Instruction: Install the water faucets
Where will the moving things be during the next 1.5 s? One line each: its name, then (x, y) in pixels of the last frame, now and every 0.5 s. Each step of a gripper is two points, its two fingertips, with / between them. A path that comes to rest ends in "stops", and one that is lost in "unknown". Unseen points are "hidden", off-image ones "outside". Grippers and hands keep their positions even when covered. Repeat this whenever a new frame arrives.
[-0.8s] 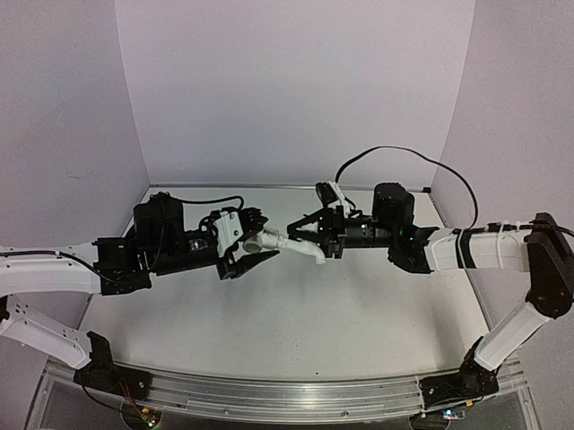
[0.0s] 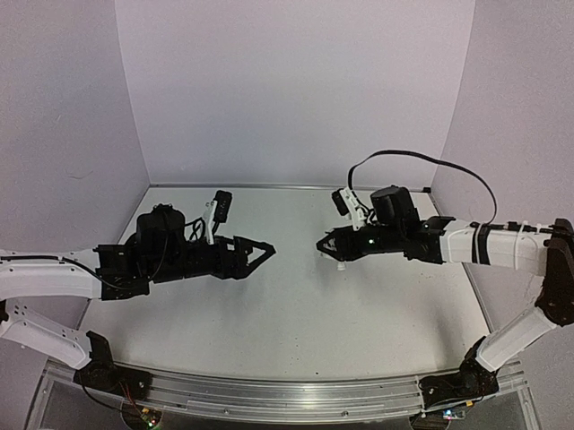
white plastic faucet with fitting: (336, 251) (354, 288) (353, 291) (352, 294)
robot's left gripper: (251, 248)/(271, 250) (233, 243)/(255, 238) (213, 236)/(234, 228) (175, 181)/(199, 172)
robot's right gripper: (319, 245)/(328, 243) (342, 288)/(353, 281) (319, 269)/(351, 250) (408, 162)/(440, 154)

